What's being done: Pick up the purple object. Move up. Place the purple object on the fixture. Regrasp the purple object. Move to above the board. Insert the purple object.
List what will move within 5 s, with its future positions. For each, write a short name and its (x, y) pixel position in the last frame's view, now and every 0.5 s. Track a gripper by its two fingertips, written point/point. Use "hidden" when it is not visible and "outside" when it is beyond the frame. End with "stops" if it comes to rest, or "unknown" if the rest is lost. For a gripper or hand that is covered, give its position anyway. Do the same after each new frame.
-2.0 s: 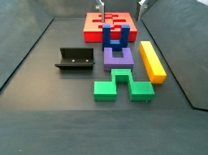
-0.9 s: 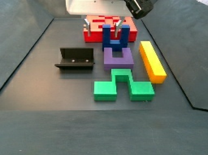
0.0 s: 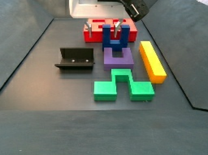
purple U-shaped block: (118, 60) (118, 60) (118, 60) (118, 60) (118, 60) (118, 59) (117, 59) (116, 59) (118, 60) (117, 61) (118, 50)
gripper: (90, 36)/(113, 36) (92, 39)/(114, 39) (94, 45)/(115, 44) (92, 46)/(113, 46) (94, 49)/(115, 49) (95, 52)/(116, 51) (100, 53)/(112, 53) (100, 53)/(109, 53) (101, 54)/(110, 53) (100, 55)/(109, 54) (100, 44)/(110, 44)

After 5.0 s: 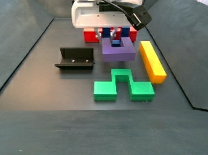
purple U-shaped block: (118, 50) (116, 49) (104, 32) (92, 24) (84, 23) (76, 22) (71, 25) (71, 33) (72, 39) (73, 45) (74, 50)
gripper: (100, 44)/(110, 44) (97, 41)/(108, 41) (85, 24)/(96, 24) (73, 13)/(84, 13) (63, 6)/(75, 7) (56, 5)/(69, 6) (54, 16)/(66, 17) (52, 21)/(64, 22) (55, 28)/(66, 29) (58, 34)/(69, 34) (58, 39)/(69, 39)

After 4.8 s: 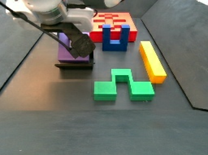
gripper: (58, 37)/(69, 38) (54, 39)/(73, 40) (52, 39)/(75, 40) (53, 37)/(75, 37) (49, 30)/(71, 31) (47, 23)/(70, 23) (48, 22)/(71, 22) (50, 28)/(74, 26) (50, 30)/(73, 29) (49, 34)/(73, 33) (51, 38)/(74, 38)

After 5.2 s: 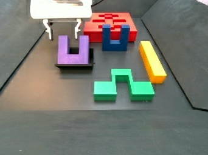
purple U-shaped block: (73, 51) (73, 51) (73, 51) (74, 51) (74, 50) (73, 50) (73, 50) (70, 36) hidden hidden hidden
gripper: (51, 39)/(75, 39) (52, 43)/(75, 42) (51, 44)/(74, 44) (55, 44)/(70, 43) (58, 43)/(68, 43) (58, 42)/(68, 42) (57, 43)/(68, 43) (46, 8)/(60, 8) outside outside outside

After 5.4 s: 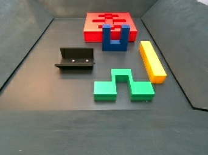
purple U-shaped block: hidden hidden hidden (110, 0) (109, 2) (109, 4) (109, 5) (109, 7) (109, 8) stops
gripper: outside outside outside outside outside outside outside outside outside stops

